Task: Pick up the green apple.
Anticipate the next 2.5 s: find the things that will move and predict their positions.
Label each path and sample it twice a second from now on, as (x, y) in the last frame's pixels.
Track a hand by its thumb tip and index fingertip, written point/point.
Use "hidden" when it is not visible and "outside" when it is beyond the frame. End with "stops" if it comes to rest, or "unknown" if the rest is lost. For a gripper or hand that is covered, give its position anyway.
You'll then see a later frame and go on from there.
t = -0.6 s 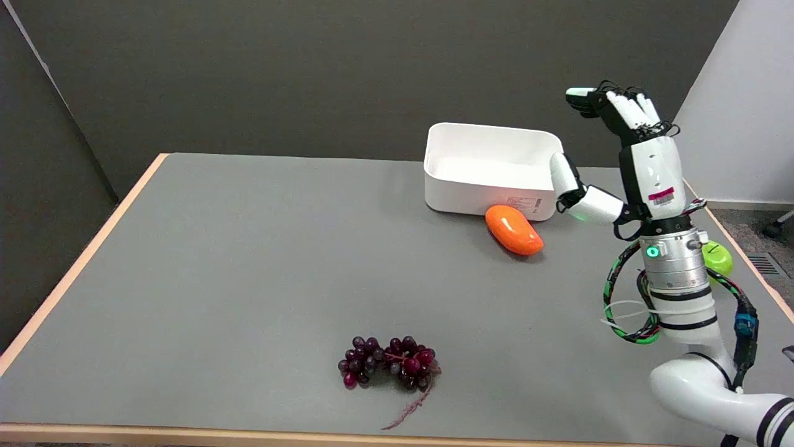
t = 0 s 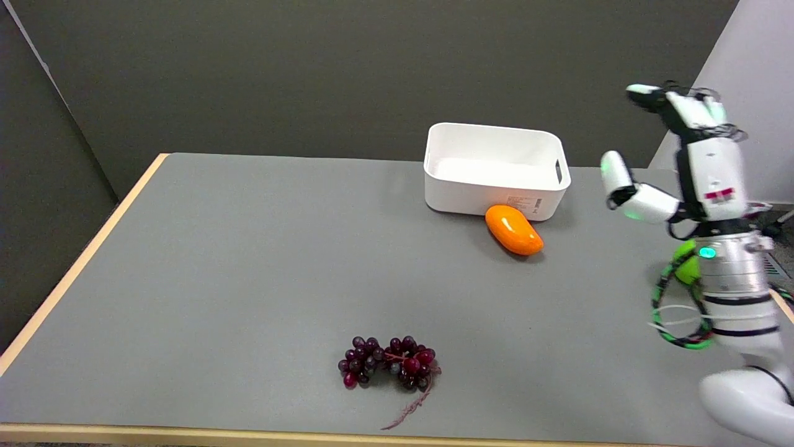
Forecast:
white five-fingered robot hand: (609, 155)/(629, 89) (631, 181)/(654, 128) (653, 208)/(679, 167) (668, 231)/(696, 203) (658, 245)/(682, 227) (651, 253)/(674, 241)

